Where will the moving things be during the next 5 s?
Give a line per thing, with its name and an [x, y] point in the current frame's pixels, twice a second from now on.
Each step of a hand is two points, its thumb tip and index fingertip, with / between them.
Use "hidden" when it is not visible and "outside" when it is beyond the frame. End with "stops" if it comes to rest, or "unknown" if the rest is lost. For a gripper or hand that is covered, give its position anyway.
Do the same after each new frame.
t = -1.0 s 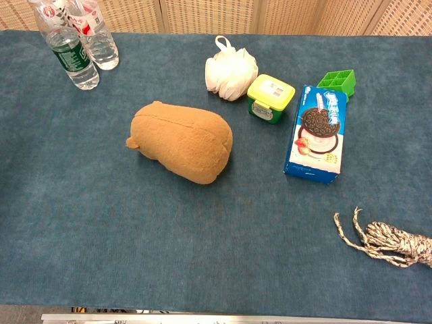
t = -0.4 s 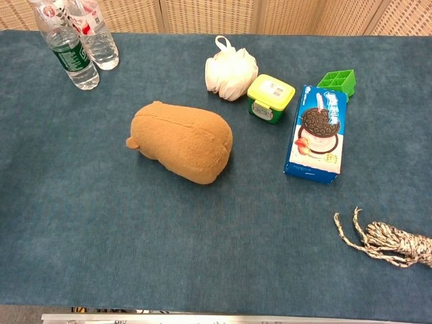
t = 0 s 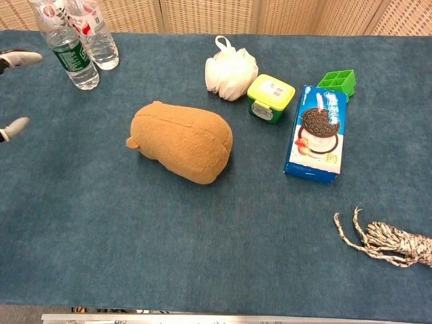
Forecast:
white five-fingered robot hand: [28, 119]/[41, 57] [101, 149]/[128, 85] [140, 161]/[181, 109] [164, 173]/[208, 124] [183, 190]/[231, 142] [199, 193]/[244, 146] [192, 200]/[236, 155] [186, 190]/[231, 141] [213, 200]/[254, 153] [196, 195]/[238, 148] [196, 192]/[238, 142]

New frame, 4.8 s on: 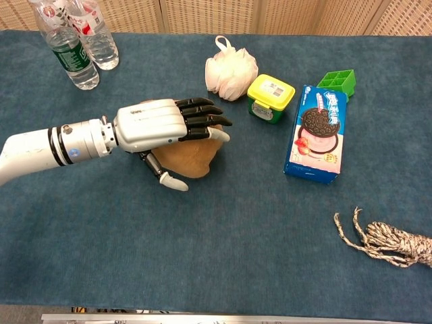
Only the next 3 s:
white five-fingered robot hand: [187, 188]/[229, 139] [209, 196]/[251, 146] [202, 197]/[239, 150] [192, 190]/[227, 144] [167, 151]/[198, 101] [97, 109]/[115, 62] [28, 123]/[27, 62]

